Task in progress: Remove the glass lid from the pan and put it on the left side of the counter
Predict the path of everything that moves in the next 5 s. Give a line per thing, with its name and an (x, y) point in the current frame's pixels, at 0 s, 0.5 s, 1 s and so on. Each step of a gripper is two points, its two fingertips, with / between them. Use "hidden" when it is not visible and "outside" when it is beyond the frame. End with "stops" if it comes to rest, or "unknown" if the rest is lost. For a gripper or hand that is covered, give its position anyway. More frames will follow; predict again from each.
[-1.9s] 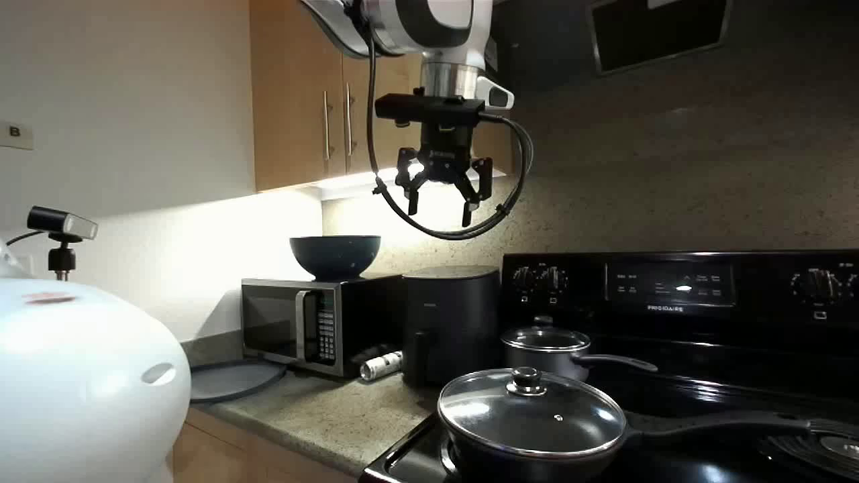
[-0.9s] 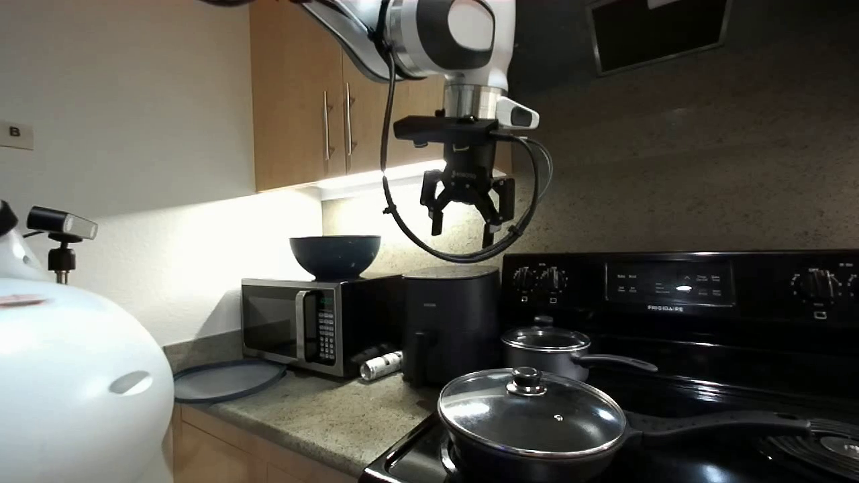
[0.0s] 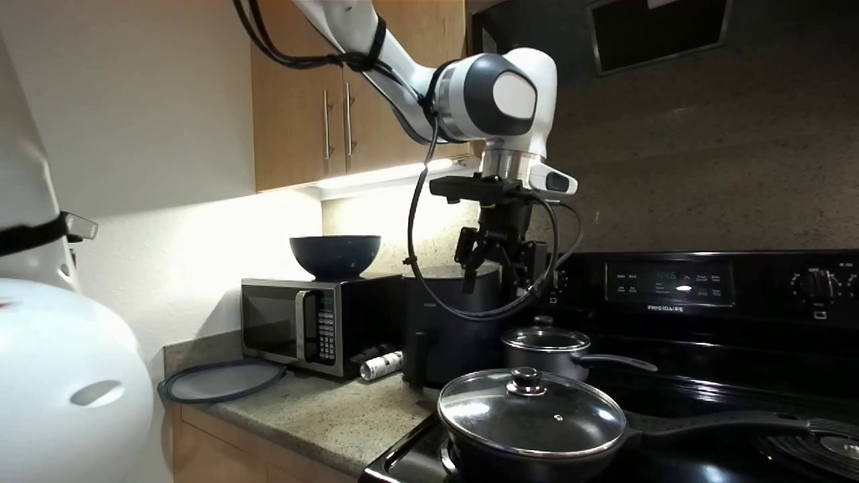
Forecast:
gripper: (512, 312)/(470, 295) (518, 340)/(477, 320) (525, 374)/(484, 352) (526, 377)/(484, 355) (533, 394)/(491, 371) (545, 399)/(504, 377) (537, 398)/(507, 382) (521, 393)/(506, 384) (516, 392)/(512, 390) (523, 396)/(505, 386) (537, 394)/(500, 374)

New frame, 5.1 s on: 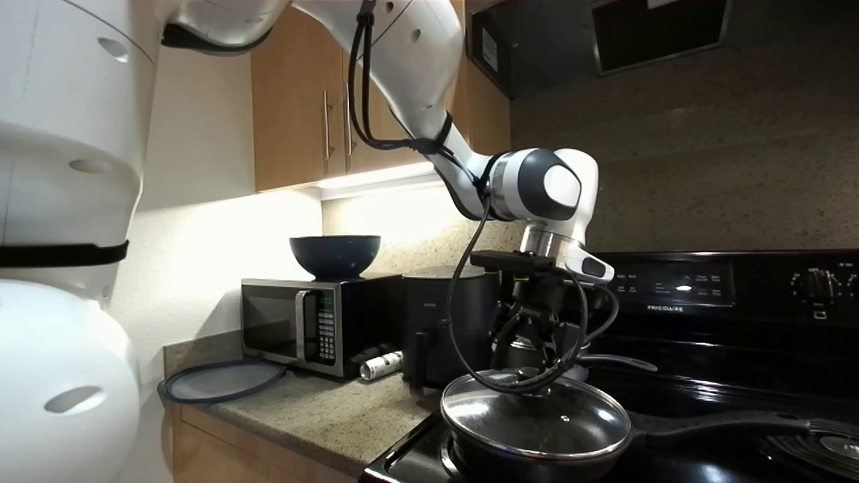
gripper: (539, 393)/(499, 372) (540, 394)/(500, 372) (536, 399)/(508, 383) (532, 394)/(512, 383) (544, 393)/(505, 373) (552, 382)/(511, 362) (547, 384)/(516, 368) (539, 387)/(519, 377) (547, 388)/(514, 371) (553, 385)/(512, 365) (554, 386)/(513, 366)

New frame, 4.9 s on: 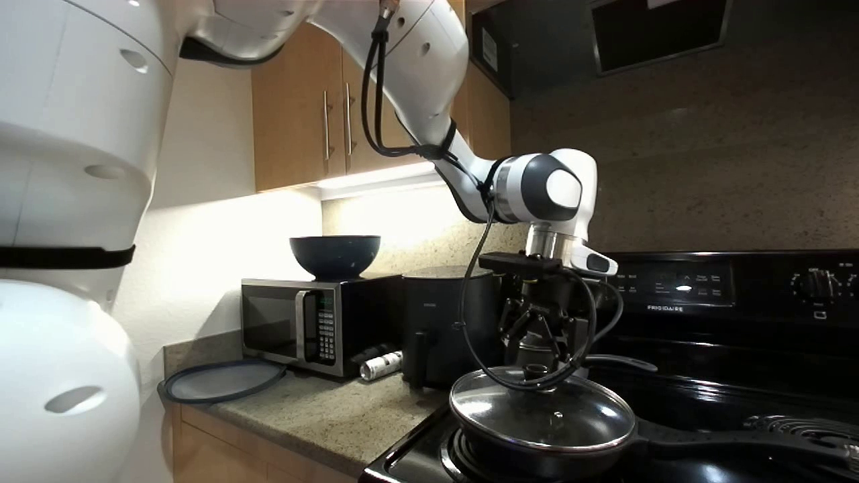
large glass lid: (542, 408) (542, 408) (541, 408) (540, 405) (540, 402) (513, 366) (460, 352) (448, 354) (431, 361) (407, 370) (382, 379)
gripper: (554, 385)/(513, 365) (557, 389)/(516, 369) (554, 389)/(528, 376) (554, 385)/(533, 374) (552, 381)/(530, 372) (525, 343)/(503, 338) (472, 330)/(451, 327) (465, 331)/(444, 328) (430, 337)/(411, 337) (399, 346)/(380, 351) (388, 360)/(368, 365)

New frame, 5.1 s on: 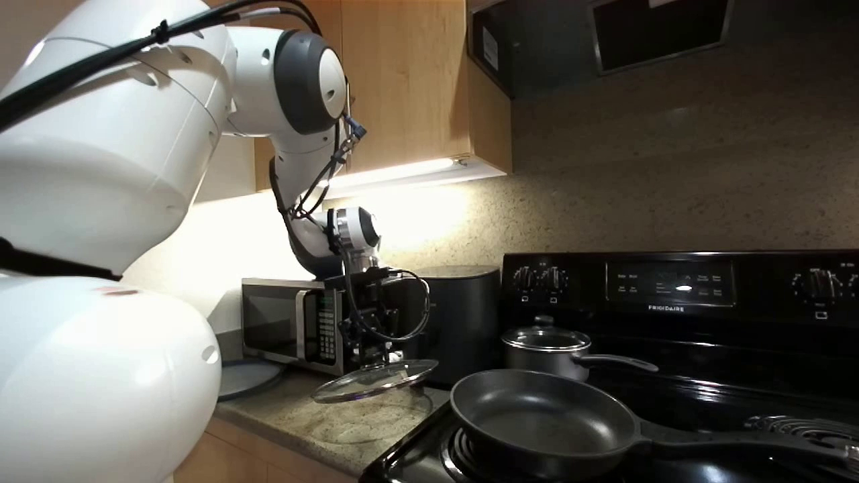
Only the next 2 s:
large glass lid: (376, 381) (373, 393) (372, 404) (375, 412) (377, 413)
gripper: (387, 360)/(366, 365) (390, 361)/(369, 365) (383, 390)/(362, 393) (390, 390)/(369, 393) (407, 378)/(369, 383)

